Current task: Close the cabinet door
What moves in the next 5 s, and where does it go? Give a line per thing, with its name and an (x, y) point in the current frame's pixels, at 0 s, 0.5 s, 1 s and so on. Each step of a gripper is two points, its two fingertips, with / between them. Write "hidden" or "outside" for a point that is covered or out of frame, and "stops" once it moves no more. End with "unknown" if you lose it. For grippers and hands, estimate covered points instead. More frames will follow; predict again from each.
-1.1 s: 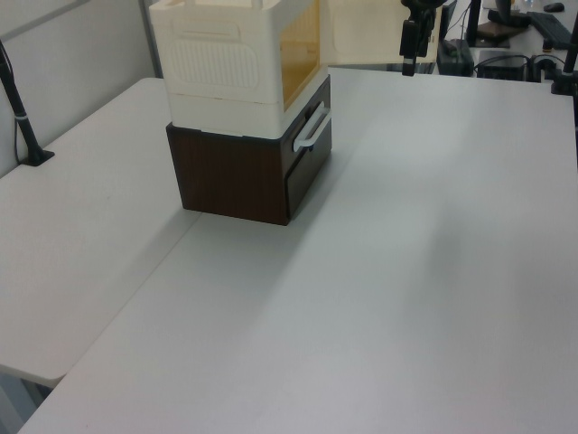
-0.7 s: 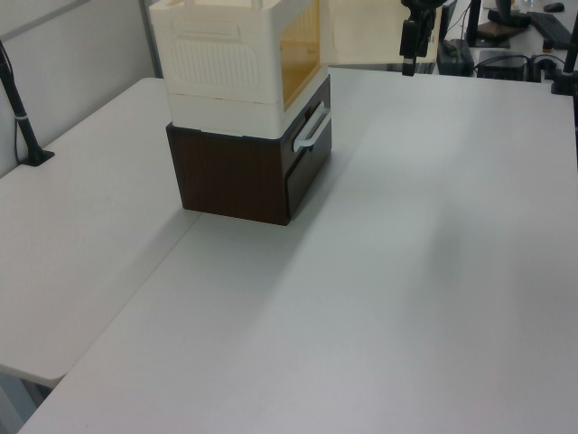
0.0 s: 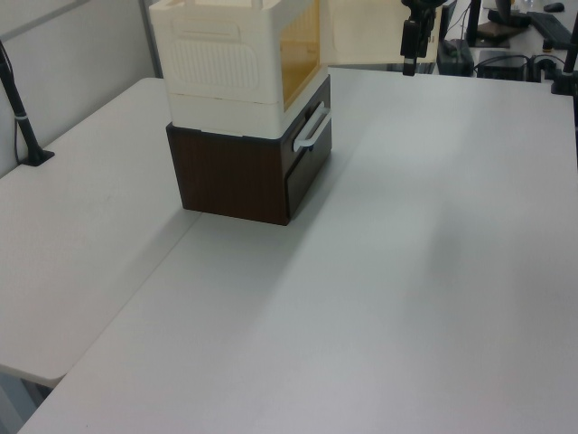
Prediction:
cream cabinet door with orange handle: (382, 28) (382, 28) (382, 28) (382, 28) (382, 28) (382, 28) (382, 28) (365, 43) (312, 54) (304, 53) (303, 53)
gripper: (420, 59)/(409, 76) (414, 68)/(413, 69) (411, 50)/(411, 50) outside outside outside outside (384, 16)/(383, 16) (371, 18)/(371, 18) (353, 20)/(353, 20) (311, 25)/(310, 25)

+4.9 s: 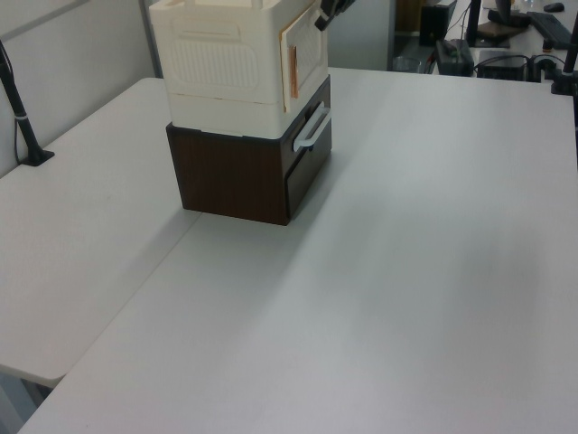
gripper: (317, 29)/(317, 29) (304, 23)/(304, 23) (303, 27)/(303, 27) (302, 31)/(302, 31) (307, 56)/(307, 57) (298, 52)/(297, 52) (298, 52)/(298, 52) (331, 69)/(331, 70) (381, 73)/(381, 73) (417, 72)/(416, 75) (433, 55)/(426, 71)

